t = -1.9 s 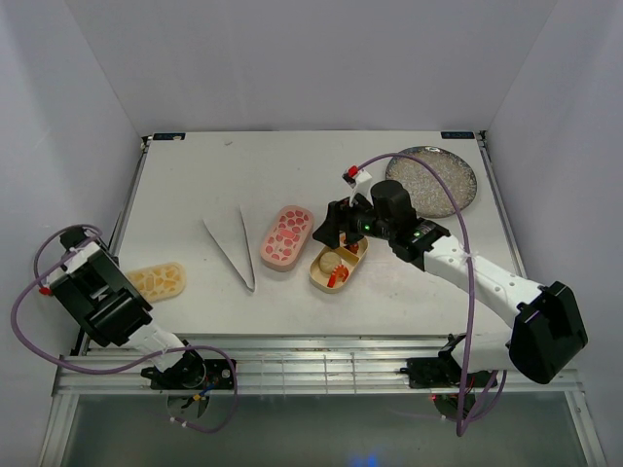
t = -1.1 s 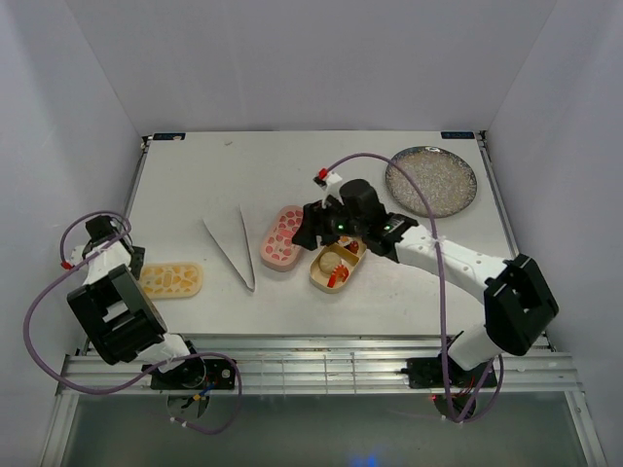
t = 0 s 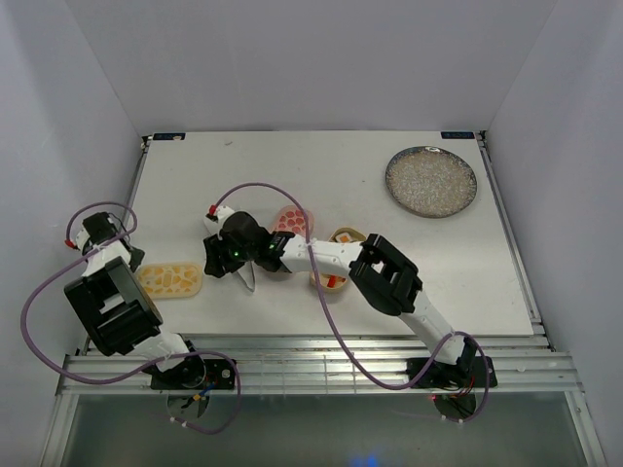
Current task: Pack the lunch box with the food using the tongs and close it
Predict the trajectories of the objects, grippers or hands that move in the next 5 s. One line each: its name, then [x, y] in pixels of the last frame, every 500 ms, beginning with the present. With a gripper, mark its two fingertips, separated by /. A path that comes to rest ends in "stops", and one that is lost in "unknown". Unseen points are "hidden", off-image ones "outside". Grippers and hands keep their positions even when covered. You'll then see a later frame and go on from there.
yellow patterned lid: [169, 280] [169, 280] [170, 280] [173, 280] [173, 281] [172, 282] [171, 289] [173, 287] [183, 283] [188, 286] [192, 290]
robot's left gripper: [130, 275]/[137, 263] [118, 288]/[126, 272] [128, 290]/[132, 281] [128, 291]/[131, 284] [128, 290]/[131, 284] [131, 287]/[133, 283] [134, 283]/[135, 281] [138, 277]/[138, 277] [148, 276]/[148, 276] [153, 278]/[153, 278] [159, 277]/[159, 277]
robot's right gripper: [206, 270]/[218, 263] [204, 277]/[215, 269] [200, 277]/[212, 270] [197, 276]/[209, 268] [197, 277]/[209, 270] [194, 278]/[205, 272] [195, 290]/[205, 284] [196, 291]/[205, 285] [204, 280]/[217, 276] [212, 279]/[221, 277] [218, 285]/[225, 284]

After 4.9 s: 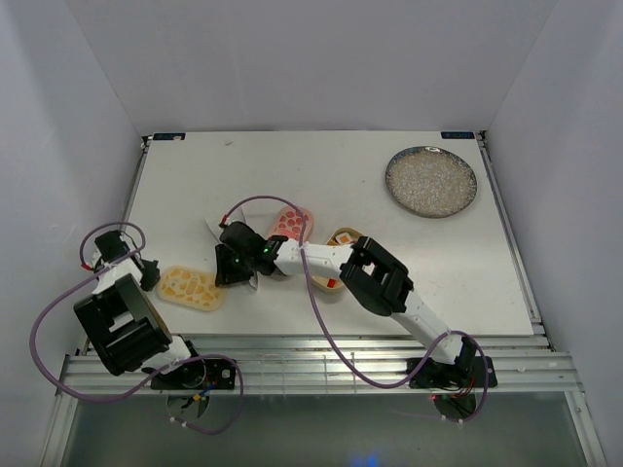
yellow patterned lid: [192, 288] [192, 301] [195, 299] [206, 281] [209, 282] [227, 268] [240, 261] [242, 260] [241, 260] [238, 262] [237, 266]
robot's left gripper: [158, 278]/[158, 278] [165, 276]/[165, 276] [177, 270]/[177, 270] [159, 244]/[159, 244] [151, 238]/[151, 238] [158, 237]/[158, 237] [175, 242]/[175, 242] [199, 260]/[199, 260] [208, 263]/[208, 263] [205, 268]/[205, 268] [204, 268]/[204, 268]
robot's right gripper: [216, 284]/[224, 283] [221, 291]/[222, 290] [222, 285]/[223, 284] [234, 265]/[236, 264] [232, 266]/[233, 265] [248, 241]/[248, 241] [269, 240]/[269, 240] [268, 240]/[268, 240] [266, 240]/[266, 240] [262, 245]/[262, 245] [261, 248]/[262, 248]

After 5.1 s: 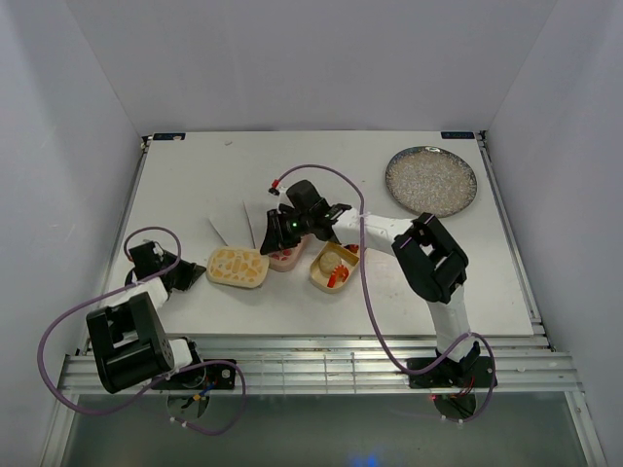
yellow patterned lid: [237, 267] [239, 272] [240, 278] [240, 283] [236, 284] [239, 280] [300, 242] [347, 242] [353, 242] [346, 246] [341, 250]
robot's left gripper: [204, 268]/[204, 268] [205, 270]/[205, 270] [206, 271]/[206, 271] [206, 271]/[206, 271] [205, 271]/[205, 271] [197, 259]/[197, 259] [191, 221]/[210, 208] [261, 215]/[278, 211] [292, 242]/[309, 237] [289, 238]/[307, 233] [286, 238]/[305, 235]
robot's right gripper: [260, 252]/[263, 251] [256, 262]/[259, 262] [262, 273]/[272, 270] [272, 282]/[281, 280] [265, 293]/[269, 292] [270, 288]/[271, 288] [329, 246]/[330, 245] [374, 261]/[375, 261] [371, 252]/[372, 253] [363, 265]/[368, 270] [370, 280]/[381, 283]

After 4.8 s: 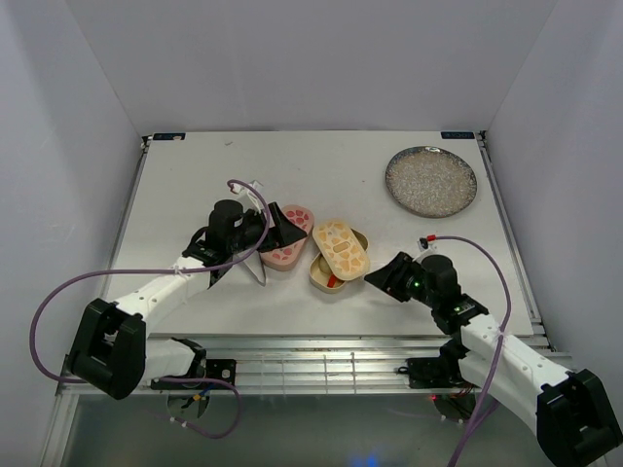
yellow patterned lid: [341, 250] [341, 250] [341, 250] [340, 250] [335, 250] [338, 261] [347, 263] [351, 254] [346, 256] [343, 258] [340, 258]
robot's left gripper: [288, 238]/[306, 233] [285, 242]/[305, 241] [287, 245]/[306, 246] [288, 247]/[307, 248] [287, 248]/[306, 249] [286, 249]/[305, 249] [285, 246]/[304, 246] stops
robot's right gripper: [365, 277]/[374, 282] [355, 224]/[367, 222] [351, 238]/[362, 236] [351, 244]/[360, 242] [349, 241]/[349, 241] [351, 249]/[351, 249] [363, 258]/[363, 258] [371, 252]/[371, 252] [361, 259]/[361, 259] [357, 260]/[358, 262] [356, 267]/[358, 271]

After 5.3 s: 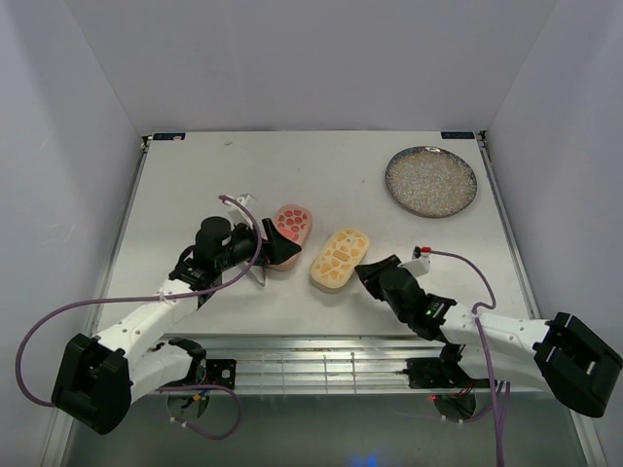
robot's left gripper: [280, 246]/[300, 247] [285, 249]/[306, 250] [288, 232]/[310, 234] [288, 233]/[309, 235] [289, 236]/[311, 238] [287, 233]/[310, 235] [309, 228]/[331, 231] [318, 233]/[339, 235] stops
robot's right gripper: [357, 267]/[360, 270] [361, 252]/[361, 252] [348, 255]/[348, 255] [354, 246]/[354, 246] [342, 258]/[342, 258] [352, 243]/[352, 243] [370, 268]/[370, 268] [360, 263]/[360, 263] [358, 262]/[358, 262] [351, 261]/[351, 261] [354, 254]/[354, 254]

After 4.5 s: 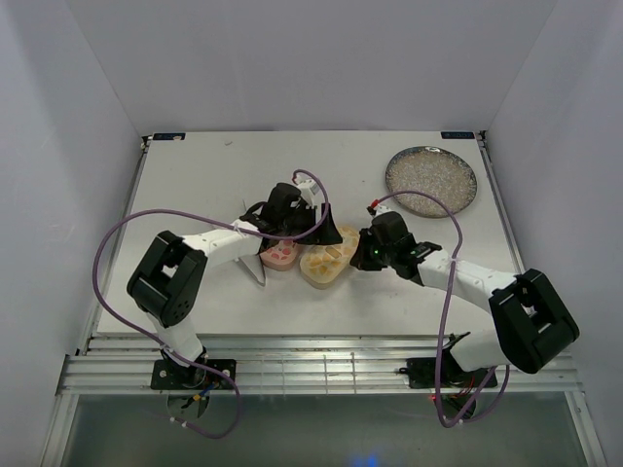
robot's left gripper: [322, 238]/[342, 240] [320, 235]/[340, 237] [314, 249]/[314, 249] [311, 260]/[311, 260] [306, 253]/[306, 253] [299, 253]/[299, 253] [290, 220]/[290, 220] [282, 223]/[299, 223] [280, 227]/[309, 229] [304, 235]/[324, 239] [312, 248]/[330, 253]
robot's right gripper: [351, 261]/[351, 261] [354, 253]/[354, 253] [344, 224]/[344, 224] [350, 244]/[350, 244] [326, 255]/[326, 255] [323, 254]/[323, 254] [308, 260]/[308, 260] [311, 243]/[311, 243] [332, 251]/[355, 254] [345, 259]/[368, 267] [358, 255]/[378, 264]

